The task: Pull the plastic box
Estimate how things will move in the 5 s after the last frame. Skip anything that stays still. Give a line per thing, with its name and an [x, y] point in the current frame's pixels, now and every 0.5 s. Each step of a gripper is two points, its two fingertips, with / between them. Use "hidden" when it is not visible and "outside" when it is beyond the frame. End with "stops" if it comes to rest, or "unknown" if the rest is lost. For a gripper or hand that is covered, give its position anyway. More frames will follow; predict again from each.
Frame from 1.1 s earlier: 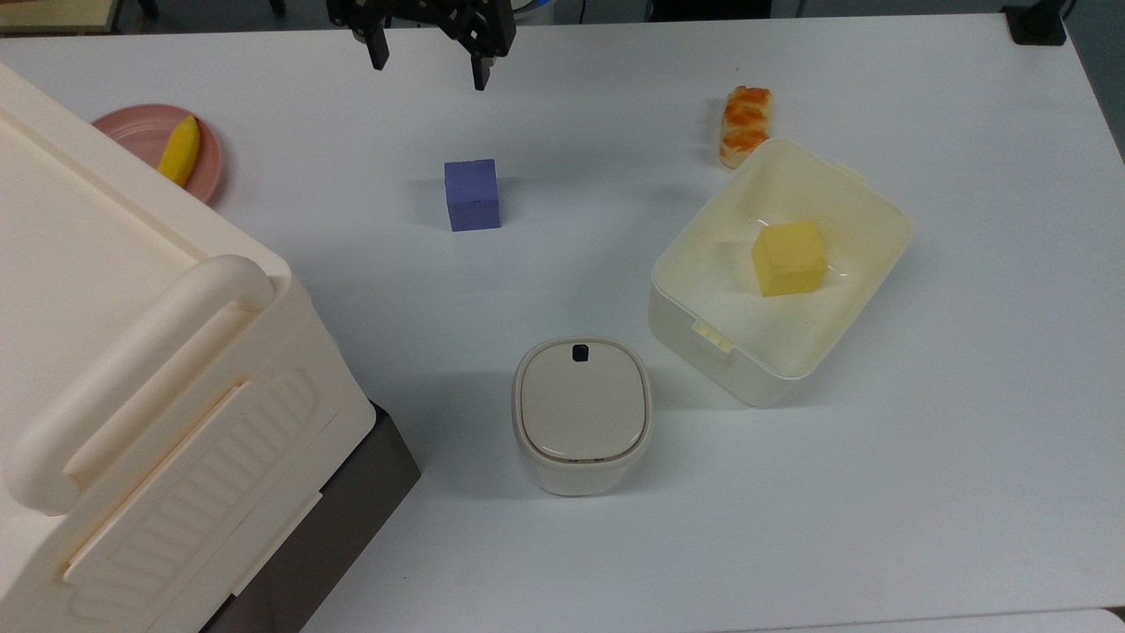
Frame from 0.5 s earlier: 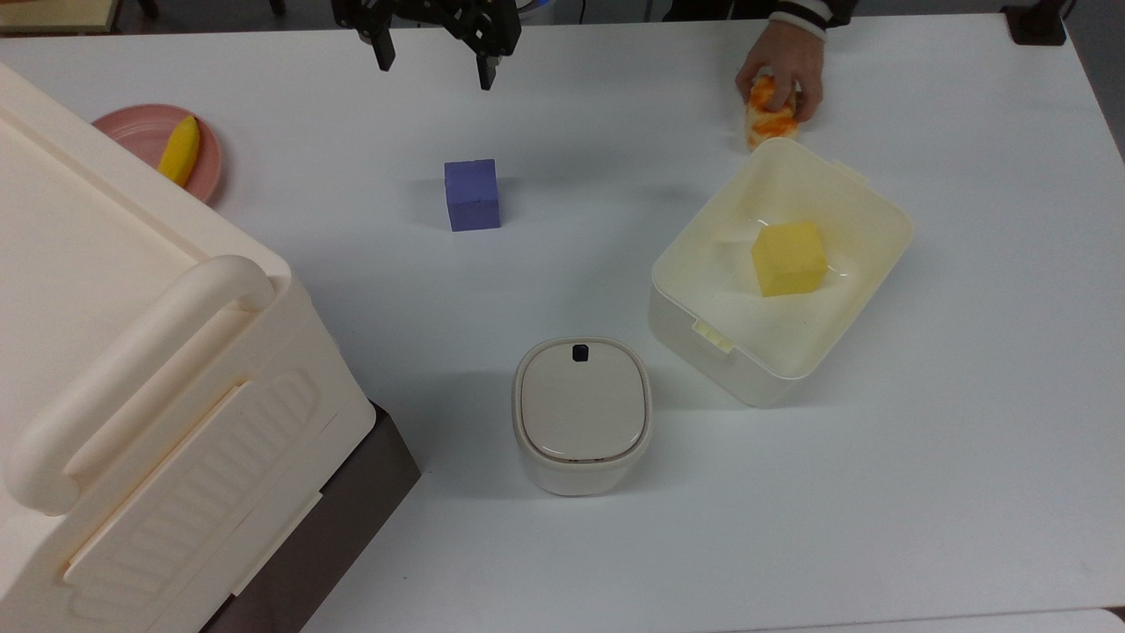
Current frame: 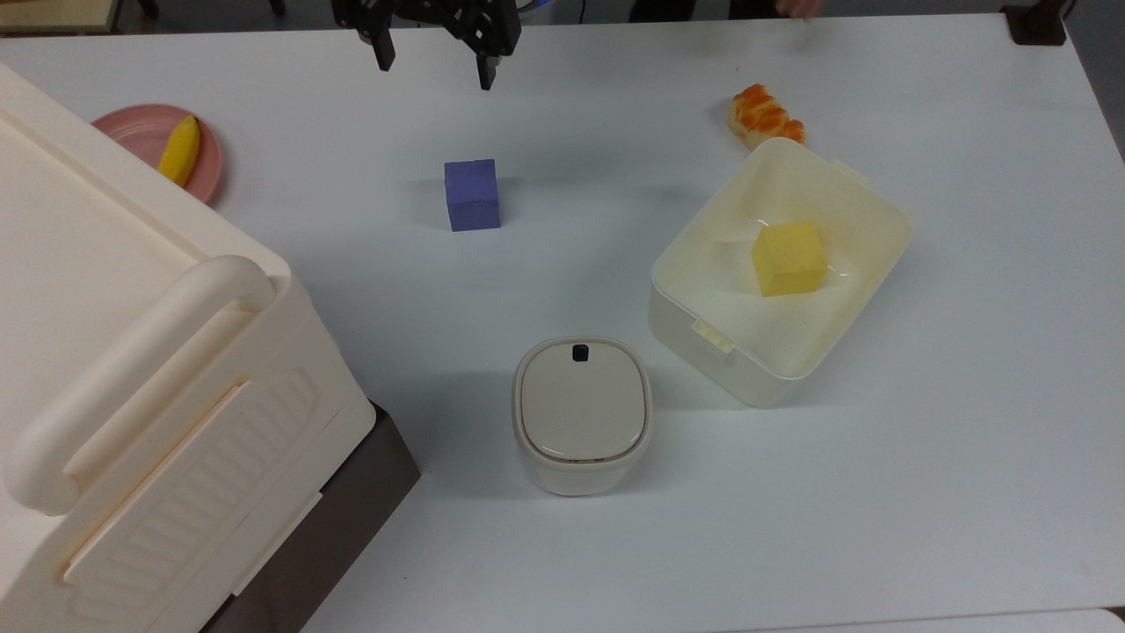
gripper: [393, 66]/[485, 82] [393, 66]/[485, 82] [393, 66]/[485, 82] [393, 66]/[485, 82] [401, 68]/[493, 83] [460, 97]/[556, 88] [632, 161]/[691, 111] [673, 213]/[711, 158] [705, 246]/[739, 191] [710, 261]/[742, 206] [699, 253]/[729, 199]

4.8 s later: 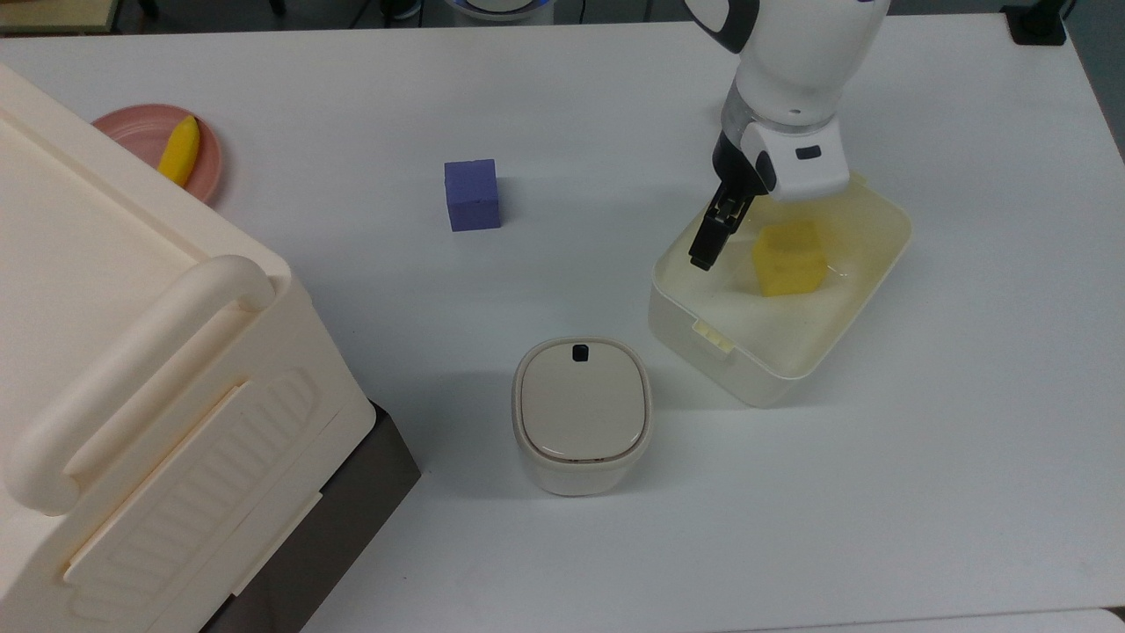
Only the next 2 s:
translucent plastic box: [780, 271] [754, 248] [712, 230] [680, 227] [680, 227]
yellow cube: [789, 258] [763, 232] [723, 213] [698, 213] [698, 213]
gripper: [705, 260]/[735, 206] [681, 228]/[713, 175] [617, 227]/[654, 177] [572, 236]/[613, 187] [627, 202]/[683, 161]

